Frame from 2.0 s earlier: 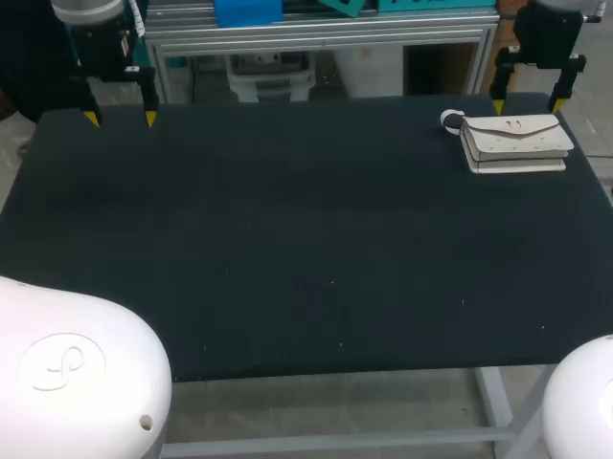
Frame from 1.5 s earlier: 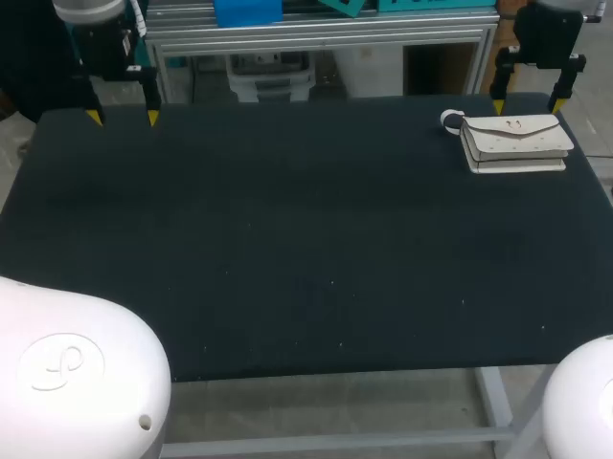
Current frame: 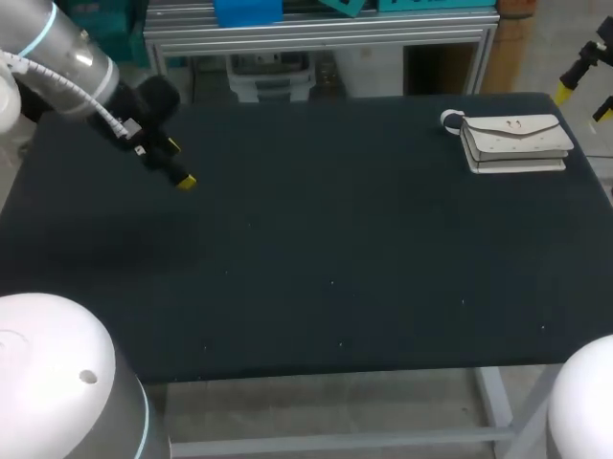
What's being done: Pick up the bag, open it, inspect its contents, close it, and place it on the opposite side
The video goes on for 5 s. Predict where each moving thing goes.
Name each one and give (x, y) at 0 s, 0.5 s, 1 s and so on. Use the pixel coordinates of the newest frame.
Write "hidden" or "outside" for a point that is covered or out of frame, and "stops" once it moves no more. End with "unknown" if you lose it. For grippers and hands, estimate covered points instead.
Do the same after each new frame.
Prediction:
white handbag: (515, 143) (515, 143) (515, 143) (513, 143) (511, 143) (507, 144) (490, 155) (473, 166) (465, 171) (421, 193) (379, 213)
robot's left gripper: (179, 163) (185, 169) (206, 185) stops
robot's right gripper: (584, 107) (588, 114) (583, 121) (582, 137) (572, 135) (555, 141) (543, 152) (515, 159) (513, 164) (474, 182) (429, 206)

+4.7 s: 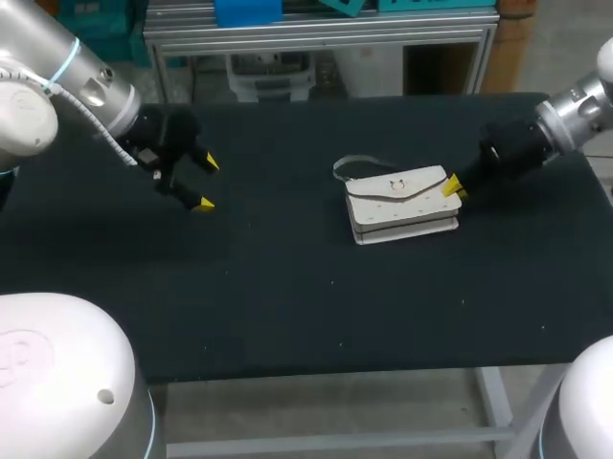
white handbag: (401, 204) (368, 214) (347, 218) (331, 223) (314, 228) (311, 233) stops
robot's left gripper: (209, 184) (208, 184) (208, 184) (208, 184) (208, 184) (208, 184) (208, 184) (208, 184) (229, 187) (242, 192) (252, 192)
robot's right gripper: (451, 193) (415, 208) (393, 209) (371, 212) (363, 220) (362, 228) (383, 216) (391, 207) (382, 210) (381, 224) (367, 227)

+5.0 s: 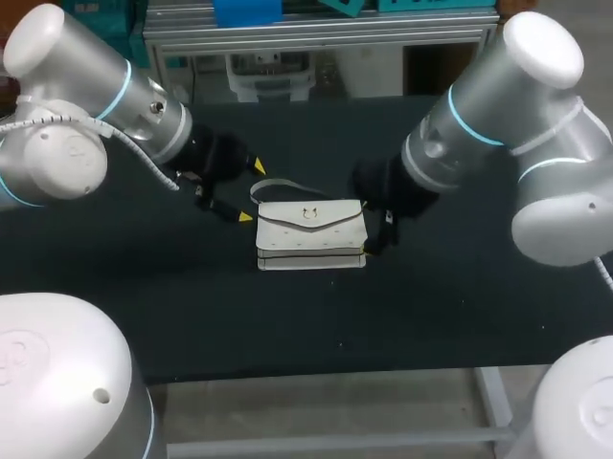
robot's left gripper: (251, 192) (258, 197) (270, 198) (276, 198) (279, 196) (284, 214) (291, 219) (292, 207) (279, 187) (279, 194) (284, 193)
robot's right gripper: (367, 226) (354, 240) (355, 234) (349, 233) (345, 237) stops

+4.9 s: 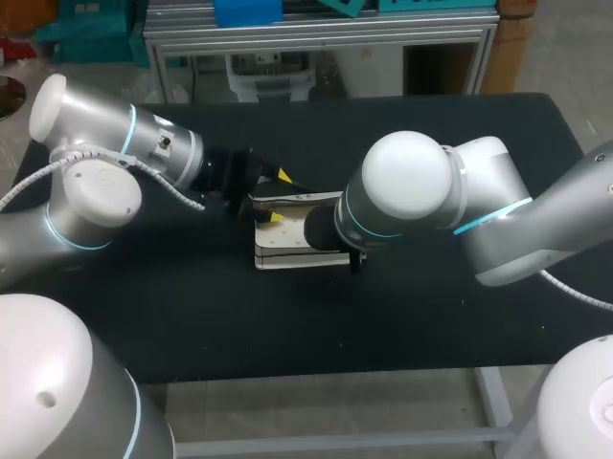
white handbag: (309, 230) (309, 229) (309, 224) (307, 216) (304, 207) (301, 198) (305, 197) (310, 196) stops
robot's left gripper: (281, 197) (289, 188) (290, 186) (290, 185) (290, 175) (279, 156) (275, 151) (288, 149) stops
robot's right gripper: (345, 239) (345, 239) (345, 239) (345, 239) (344, 236) (352, 217) (357, 206) (354, 191) (344, 182) (337, 184) (338, 173)

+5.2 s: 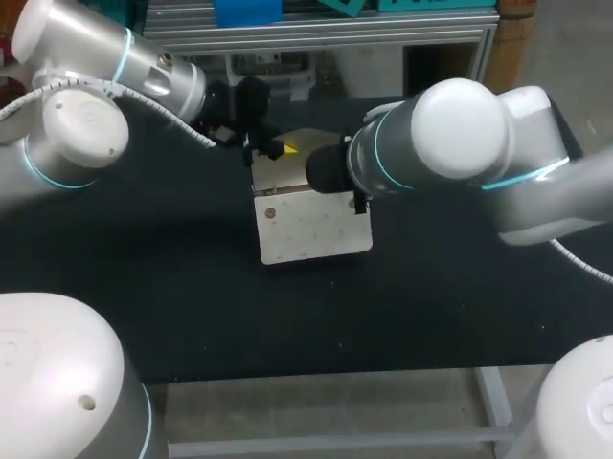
robot's right gripper: (338, 173) (330, 182) (335, 196) (334, 179) (332, 190) (335, 197) (329, 194) (329, 197) (330, 197) (330, 196) (327, 189)

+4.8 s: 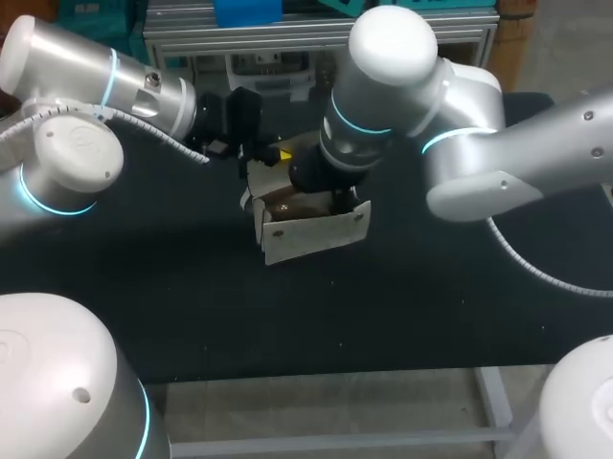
white handbag: (307, 198) (309, 201) (312, 201) (311, 201) (310, 208) (311, 215) (311, 219) stops
robot's left gripper: (286, 152) (290, 153) (291, 151) (292, 155) (291, 166) (294, 177) (293, 181) (293, 182) (295, 183) (296, 185) (294, 188)
robot's right gripper: (328, 192) (329, 180) (335, 179) (346, 200) (352, 225) (349, 244) (342, 244) (342, 258) (344, 254) (345, 249) (341, 249)

